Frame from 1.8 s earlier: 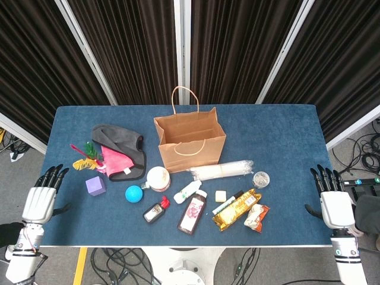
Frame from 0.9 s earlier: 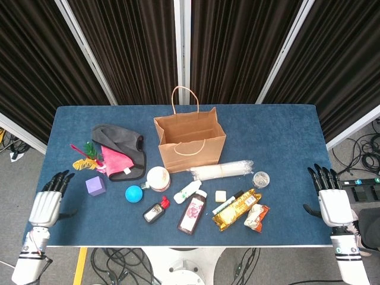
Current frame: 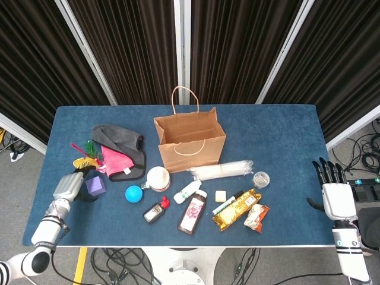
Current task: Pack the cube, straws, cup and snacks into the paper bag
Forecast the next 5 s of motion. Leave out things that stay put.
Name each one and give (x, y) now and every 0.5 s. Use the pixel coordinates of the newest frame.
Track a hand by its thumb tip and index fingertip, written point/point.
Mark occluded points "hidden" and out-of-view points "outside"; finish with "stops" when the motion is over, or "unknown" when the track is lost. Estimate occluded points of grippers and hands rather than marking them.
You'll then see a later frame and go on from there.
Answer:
purple cube: (96, 186) (96, 186) (93, 186) (70, 180) (68, 149) (75, 116) (123, 104) (157, 110) (177, 118) hidden hidden
left robot hand: (97, 198)/(95, 168) (97, 197)/(98, 174) (94, 194)/(95, 175) (77, 189)/(72, 167) (75, 158)/(70, 136) (82, 127)/(78, 104) (128, 117)/(126, 92) (161, 123)/(160, 98) (180, 129)/(179, 105) (184, 131)/(184, 97) (156, 126)/(156, 84)
right robot hand: (307, 198)/(313, 162) (307, 197)/(313, 159) (309, 196)/(316, 159) (308, 194)/(315, 157) (310, 194)/(318, 157) (312, 195)/(321, 157) (312, 195)/(321, 158) (314, 195)/(324, 159) (317, 195)/(328, 159) (318, 194)/(330, 158) (315, 194)/(326, 158)

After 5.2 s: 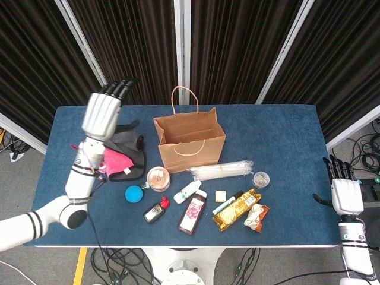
bundle of clear straws: (221, 170) (221, 170) (221, 170) (221, 170) (221, 171) (220, 172) (222, 172) (229, 167) (230, 164) (210, 132) (191, 117)
left robot hand: (138, 122)/(137, 80) (59, 163)/(53, 126) (55, 182)/(50, 147) (60, 180)/(55, 146) (56, 180)/(50, 146) (53, 179)/(46, 146) (54, 180)/(47, 146) (59, 180)/(52, 146) (63, 180)/(57, 146) (60, 178)/(53, 144) (55, 176)/(45, 142)
right robot hand: (313, 194)/(323, 157) (308, 194)/(315, 156) (279, 209)/(270, 172) (262, 209)/(248, 181) (245, 181)/(236, 163) (234, 183)/(229, 161) (235, 178)/(232, 161) (243, 173)/(241, 157) (248, 170)/(246, 154) (234, 140)/(226, 119) (201, 128)/(190, 108)

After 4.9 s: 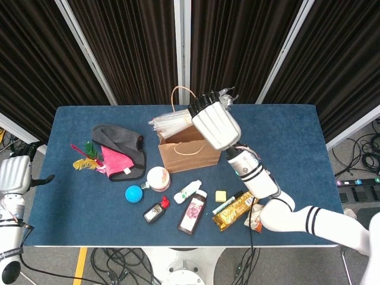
bundle of clear straws: (190, 116) (194, 119) (197, 130) (197, 141) stops
small clear cup: hidden hidden hidden (261, 180) (261, 180) (261, 180) (261, 180) (261, 179) (260, 164) (249, 125) (207, 124)
right robot hand: (201, 128)/(189, 108) (201, 129)/(192, 110) (201, 129)/(191, 107) (216, 126)/(203, 96) (278, 172)/(276, 137) (273, 194)/(270, 166) (263, 192)/(260, 166) (259, 188)/(257, 167) (259, 174)/(257, 154) (247, 137)/(245, 114) (208, 133)/(203, 107)

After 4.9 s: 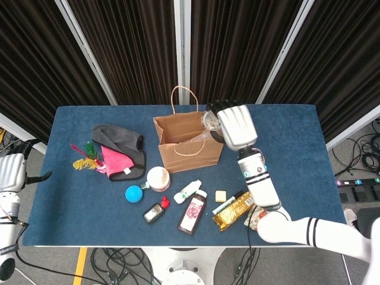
small clear cup: (211, 121) (188, 136) hidden hidden hidden hidden hidden hidden hidden hidden hidden
orange and white snack packet: (256, 217) hidden hidden (256, 217) (256, 217) (256, 218) (256, 218) (256, 219) (255, 214) (243, 177) (222, 133)
left robot hand: (51, 173)/(41, 140) (50, 172)/(40, 140) (57, 176)/(48, 144) (61, 179)/(53, 147) (60, 180)/(52, 147) (58, 180)/(49, 148) (57, 180)/(49, 148) (57, 180)/(48, 148) stops
right robot hand: (211, 132)/(207, 109) (195, 138)/(184, 102) (236, 157)/(230, 123) (260, 189)/(256, 158) (259, 223)/(252, 197) (257, 224)/(250, 203) (260, 225)/(252, 208) (261, 224)/(252, 207) (259, 221)/(254, 204) (249, 188)/(244, 172) (229, 147)/(225, 132)

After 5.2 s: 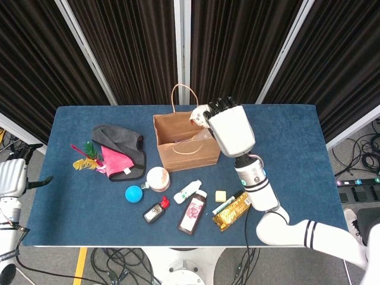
orange and white snack packet: (203, 116) (195, 131) (172, 145) stops
gold snack packet: (237, 210) (237, 210) (237, 210) (237, 210) (237, 210) (237, 210) (236, 208) (232, 187) (217, 132) (194, 119) (190, 126)
left robot hand: (52, 177)/(43, 145) (51, 176)/(40, 144) (55, 177)/(46, 144) (60, 178)/(52, 145) (58, 180)/(49, 148) (55, 179)/(47, 147) (55, 179)/(46, 147) (59, 178)/(50, 145) (58, 178)/(50, 145) (56, 177)/(47, 145) (54, 177)/(44, 145)
right robot hand: (210, 129)/(205, 115) (198, 129)/(188, 108) (206, 124)/(204, 103) (257, 188)/(249, 164) (254, 210)/(240, 183) (248, 211)/(235, 188) (248, 210)/(237, 191) (248, 190)/(240, 169) (233, 140)/(231, 115) (212, 125)/(206, 102) (206, 126)/(197, 101)

